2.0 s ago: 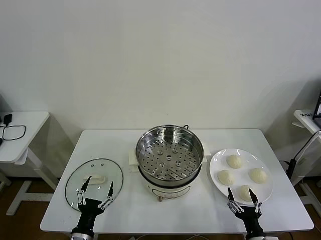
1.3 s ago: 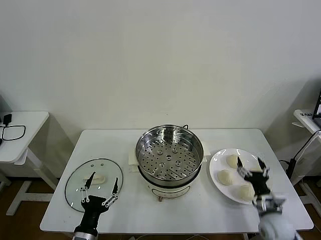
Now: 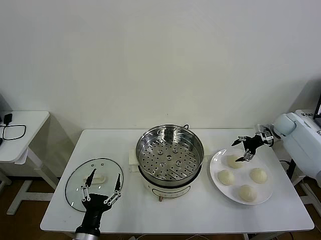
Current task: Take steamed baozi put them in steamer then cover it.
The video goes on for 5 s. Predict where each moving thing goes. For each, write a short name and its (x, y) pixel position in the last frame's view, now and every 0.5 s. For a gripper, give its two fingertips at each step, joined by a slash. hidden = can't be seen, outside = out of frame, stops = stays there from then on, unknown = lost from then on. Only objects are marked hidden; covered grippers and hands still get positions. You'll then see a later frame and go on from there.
white baozi: (234, 161) (234, 161) (233, 158) (221, 140) (186, 127) (171, 139) (167, 143) stops
robot's left gripper: (94, 169)/(119, 174) (92, 169)/(117, 173) (90, 168)/(115, 172) (89, 166)/(115, 170) (87, 166)/(113, 169) (84, 164)/(111, 167) (81, 163)/(109, 166) (83, 162)/(110, 165) (85, 162)/(112, 166) (84, 162)/(111, 165) (77, 158)/(104, 161)
robot's right gripper: (236, 147)/(240, 163) (235, 153)/(241, 168) (234, 154)/(239, 166) (208, 125)/(218, 136) (173, 129)/(186, 133) (164, 140)/(178, 142) (159, 142)/(177, 144) (184, 124)/(201, 134) (226, 142)/(236, 158) (229, 165)/(237, 182) (223, 169)/(230, 185)

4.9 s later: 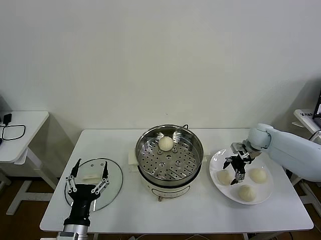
white baozi: (226, 177) (226, 177) (225, 151) (189, 136) (160, 147) (152, 155) (150, 160) stops
robot's right gripper: (224, 169)/(231, 185) (226, 170)/(231, 183) (223, 142)/(230, 154) (179, 130)/(186, 142) (153, 146)/(160, 158) (147, 152)/(155, 168) (155, 145)/(165, 160) (210, 136)/(222, 152) (240, 166)/(253, 182) (244, 181)/(257, 198) (244, 185)/(255, 200)

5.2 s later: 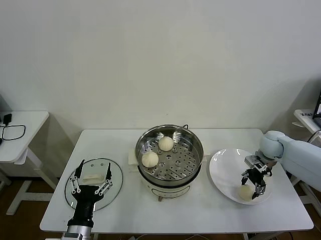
white baozi: (246, 193) (221, 175) (195, 157) (178, 152) (175, 164) (173, 172) stops
robot's right gripper: (245, 186)/(254, 199) (230, 153)/(240, 165) (185, 133)/(199, 141) (169, 158)/(186, 159) (166, 170)/(183, 169) (165, 170)/(185, 168) (185, 137)/(204, 144) (241, 137)/(253, 153) (257, 160)/(265, 177) (257, 167)/(265, 183) (259, 168)/(265, 181)

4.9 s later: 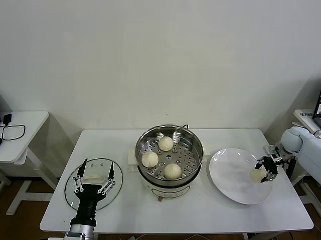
white baozi: (258, 175) (240, 150) (218, 142) (191, 144) (185, 149) (186, 152) stops
robot's left gripper: (85, 159)/(112, 162) (85, 157)/(113, 160) (84, 156)/(112, 159) (82, 155)/(109, 158) (80, 156)/(108, 158) (79, 156)/(107, 158) (79, 156)/(107, 158) (75, 153)/(103, 157) (73, 153)/(100, 158) (72, 160)/(95, 168) (79, 174)/(91, 183)
robot's right gripper: (258, 169)/(264, 182) (246, 147)/(253, 159) (206, 130)/(213, 142) (187, 137)/(194, 149) (184, 143)/(191, 155) (185, 146)/(193, 158) (184, 143)/(194, 158) (168, 128)/(174, 146) (181, 81)/(168, 99) (226, 93)/(206, 99) (254, 123)/(233, 122)

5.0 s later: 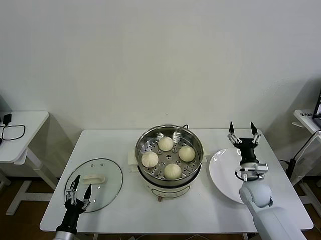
glass lid with white handle: (94, 185) (94, 185) (94, 185) (94, 185) (94, 185) (94, 185) (83, 175) (96, 147) (137, 150) (168, 150) (173, 150)
robot's left gripper: (79, 174)/(91, 183) (85, 176)/(92, 186) (90, 171)/(95, 181) (93, 166)/(97, 175) (95, 162)/(98, 170) (97, 167)/(98, 169) (87, 159)/(88, 160) (94, 129)/(95, 130) (146, 125)/(147, 128) (171, 128)/(172, 130) (180, 128)/(179, 130)
robot's right gripper: (254, 123)/(233, 122) (258, 142)/(237, 140) (255, 148)/(235, 146) (255, 151)/(235, 148) (254, 151)/(234, 149) (252, 149)/(232, 148) (248, 148)/(228, 147) (247, 146)/(227, 144) (251, 148)/(231, 146) (252, 151)/(232, 149) (253, 152)/(233, 149)

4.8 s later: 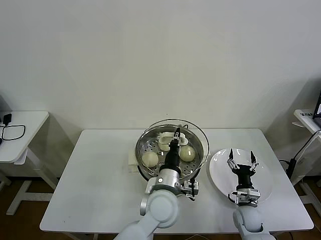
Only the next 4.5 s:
robot's left gripper: (178, 127)/(178, 129) (179, 129)/(179, 132) (177, 129)/(177, 132) (175, 131)/(174, 133) (174, 131)/(173, 135) (173, 130)/(173, 143) (153, 130)/(161, 146) (104, 128)/(125, 137) (87, 145)/(109, 149) (83, 151)/(104, 154)
robot's right gripper: (253, 152)/(233, 149) (252, 151)/(232, 149) (252, 151)/(232, 149) (252, 151)/(232, 149) (252, 151)/(232, 148) (251, 150)/(231, 147) (248, 151)/(228, 149) (245, 155)/(225, 153) (246, 160)/(226, 159) (246, 162)/(226, 161)

